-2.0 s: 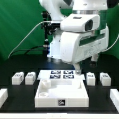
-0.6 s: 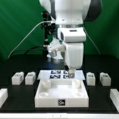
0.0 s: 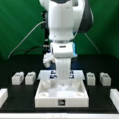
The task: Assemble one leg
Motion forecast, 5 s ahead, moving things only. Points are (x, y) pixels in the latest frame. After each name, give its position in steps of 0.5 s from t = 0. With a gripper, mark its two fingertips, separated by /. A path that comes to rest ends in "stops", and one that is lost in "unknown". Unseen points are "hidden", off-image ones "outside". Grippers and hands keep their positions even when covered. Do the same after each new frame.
white square tabletop: (62, 93) (62, 93) (62, 94) (65, 95) (75, 98) (86, 102) (90, 103) stops
gripper: (62, 85)/(61, 78) (61, 86)/(60, 82) (60, 84)/(60, 83) (60, 84)/(60, 83) (73, 89)/(73, 88) (86, 93)/(85, 92) (85, 94)/(85, 92) (86, 97)/(84, 89) (86, 97)/(84, 89) (88, 89)/(91, 81) (94, 84)/(108, 79)

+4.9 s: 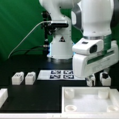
white table leg with markers: (105, 79) (105, 79) (105, 79) (105, 79) (105, 79) (106, 79) (107, 79) (107, 79) (106, 76) (106, 72) (106, 67)
gripper: (93, 85)/(106, 79) (96, 83)/(114, 80) (99, 80)/(116, 78) (98, 79)/(116, 76) (100, 79)/(117, 78) (100, 79)/(116, 78) (104, 79)/(112, 79) (104, 79)/(112, 79) (101, 73)/(109, 72) (98, 63)/(108, 62) (93, 63)/(103, 61)

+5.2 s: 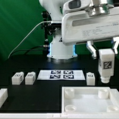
white table leg with markers: (106, 65) (113, 76) (112, 88) (114, 93) (114, 96) (113, 96) (112, 96) stops
gripper: (100, 57)/(112, 56) (107, 69)/(118, 68) (106, 81)/(117, 80) (108, 85)/outside (108, 88)/(118, 87) (106, 89)/outside (101, 90)/outside (100, 90)/outside (99, 87)/outside (99, 91)/outside (104, 91)/(118, 90)

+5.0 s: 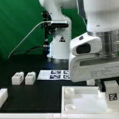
white table leg with markers: (112, 96) (111, 97) (112, 97) (114, 97) (114, 97) (115, 97) (114, 97) (113, 97) stops
gripper: (104, 91)/(118, 90) (107, 91)/(118, 92) (111, 89)/(118, 94) (107, 88)/outside (104, 88)/outside (106, 89)/outside (112, 88)/outside outside (113, 86)/outside (106, 89)/outside (104, 91)/outside

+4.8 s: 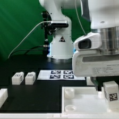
white table leg with markers: (112, 97) (113, 97) (113, 97) (114, 98) stops
gripper: (102, 91)/outside (109, 90)/outside (115, 90)/outside (113, 89)/outside (104, 90)/outside (102, 92)/outside (109, 91)/outside (112, 91)/(116, 96) (105, 90)/outside (98, 94)/outside (106, 94)/outside

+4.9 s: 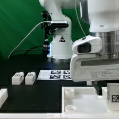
gripper: (104, 95)/outside (108, 94)/(118, 97) (113, 93)/(116, 99) (110, 90)/outside (104, 90)/outside (107, 92)/outside (110, 91)/(118, 95) (112, 90)/(114, 96) (107, 90)/outside (101, 93)/outside (105, 94)/outside

